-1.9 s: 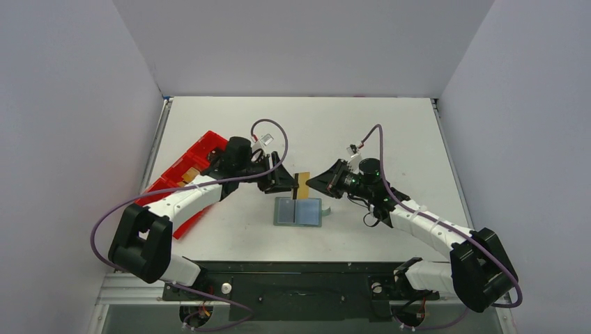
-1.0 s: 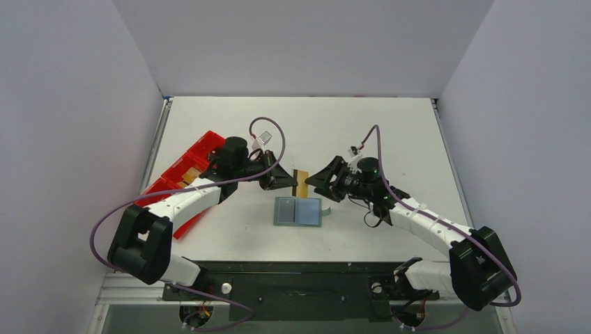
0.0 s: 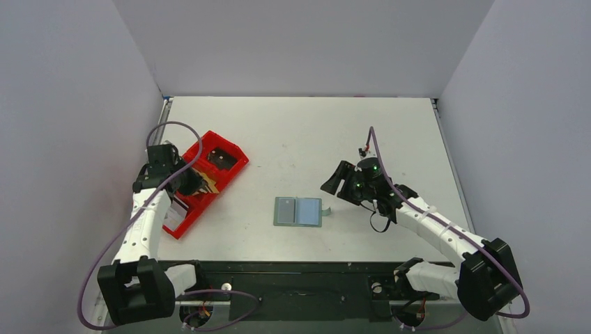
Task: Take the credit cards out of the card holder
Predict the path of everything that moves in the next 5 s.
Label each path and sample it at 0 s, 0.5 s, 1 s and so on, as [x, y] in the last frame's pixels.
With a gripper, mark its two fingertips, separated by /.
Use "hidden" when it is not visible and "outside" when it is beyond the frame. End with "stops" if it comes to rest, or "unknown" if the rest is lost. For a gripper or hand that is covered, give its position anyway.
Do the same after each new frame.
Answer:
robot's left gripper: [206, 182]/[206, 182] [192, 175]/[192, 175] [193, 172]/[194, 171] [184, 174]/[189, 166] [209, 168]/[217, 162] [248, 177]/[257, 174] [248, 182]/[257, 178] [247, 183]/[256, 180] [248, 185]/[257, 181] [264, 198]/[272, 195] [277, 208]/[284, 206]
robot's right gripper: [323, 187]/[335, 194] [321, 189]/[334, 195] [321, 189]/[333, 195] [321, 189]/[333, 194] [308, 199]/[322, 203] [289, 203]/[303, 206] [281, 208]/[295, 209] [283, 211]/[294, 211] [288, 209]/[290, 209] stops

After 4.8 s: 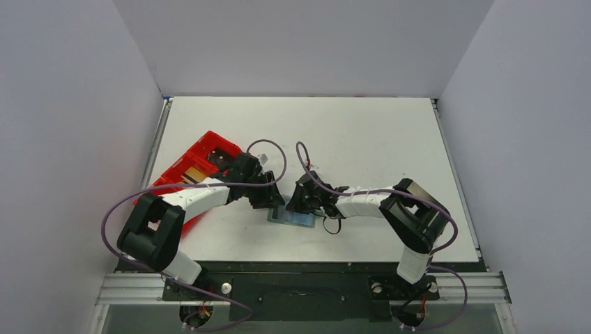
robot's left gripper: [275, 205]/[283, 203] [281, 207]/[287, 205] [285, 207]/[285, 207] [284, 208]/[284, 208] [287, 210]/[287, 210] [293, 208]/[293, 208] [303, 207]/[308, 206] [305, 207]/[317, 204] [290, 191]/[303, 188] [275, 208]/[279, 207] [276, 212]/[276, 212]
robot's right gripper: [287, 209]/[287, 209] [287, 209]/[287, 209] [287, 209]/[288, 209] [293, 207]/[300, 209] [301, 201]/[311, 204] [310, 199]/[321, 202] [319, 199]/[330, 202] [323, 200]/[334, 202] [319, 201]/[331, 204] [297, 206]/[308, 207] [289, 211]/[300, 212]

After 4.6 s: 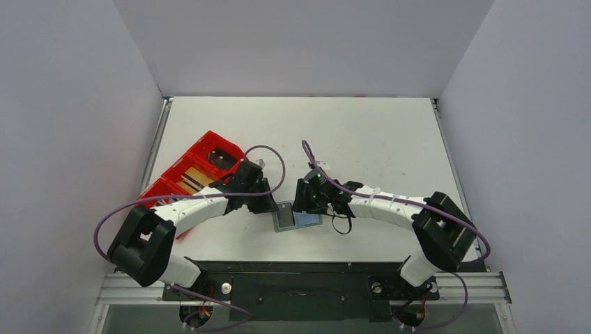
black card: [285, 215] [286, 215] [287, 215] [288, 214] [288, 213] [288, 213] [289, 212] [290, 212] [293, 212] [296, 212] [298, 211]
robot's right gripper: [294, 208]/[304, 209] [288, 210]/[298, 212] [287, 211]/[297, 212] [290, 209]/[297, 211] [293, 210]/[297, 212] [296, 211]/[297, 212] [296, 212]/[296, 212] [299, 211]/[299, 211] [301, 211]/[301, 211] [305, 210]/[305, 210] [309, 209]/[309, 209]

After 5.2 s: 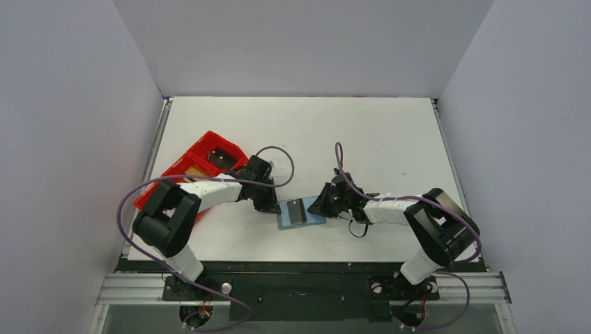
black card: [296, 211] [294, 212] [293, 212] [294, 212] [294, 211] [295, 211] [295, 211] [296, 211] [297, 210] [302, 208] [308, 206]

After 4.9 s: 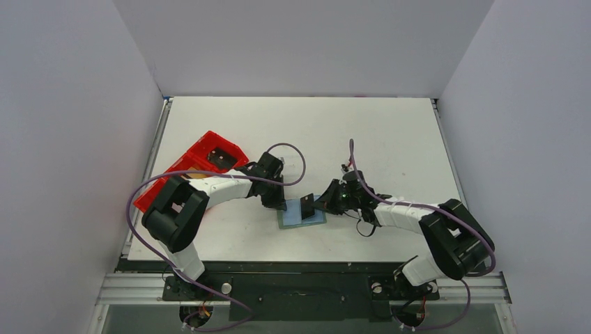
black card: [307, 206] [310, 205] [307, 200] [300, 189] [295, 183] [291, 184] [284, 183] [253, 164] [233, 159] [222, 160] [222, 160]
robot's left gripper: [286, 208]/[286, 208] [284, 207]/[285, 207] [281, 192]/[289, 190] [285, 190]/[291, 187] [289, 186]/[293, 183] [291, 182]/[291, 182] [287, 182]/[287, 182] [250, 160]/[250, 160] [220, 151]/[220, 151] stops
robot's right gripper: [312, 205]/[312, 205] [315, 204]/[315, 204] [314, 202]/[314, 202] [305, 187]/[305, 187] [300, 183]/[300, 183] [298, 186]/[299, 188] [306, 179]/[315, 186] [316, 188]/[327, 194] [322, 190]/[333, 195] stops

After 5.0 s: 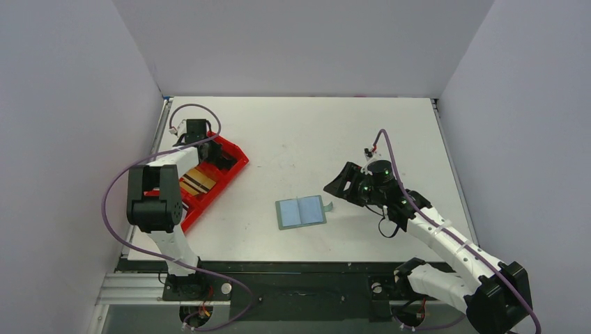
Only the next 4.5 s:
robot's left gripper: [219, 152]/[219, 152] [217, 155]/[220, 151] [213, 151]/[218, 144] [214, 141]/[220, 135] [253, 177]/[260, 173] [268, 210]/[276, 208] [274, 213]/[281, 211] [277, 220]/[284, 218] [281, 219]/[288, 217] [283, 215]/[288, 213]
robot's right gripper: [326, 188]/[337, 193] [326, 188]/[337, 193] [326, 188]/[337, 193] [324, 189]/[336, 194] [318, 198]/[331, 202] [314, 207]/[328, 210] [317, 212]/[330, 214] [316, 210]/[326, 212] stops

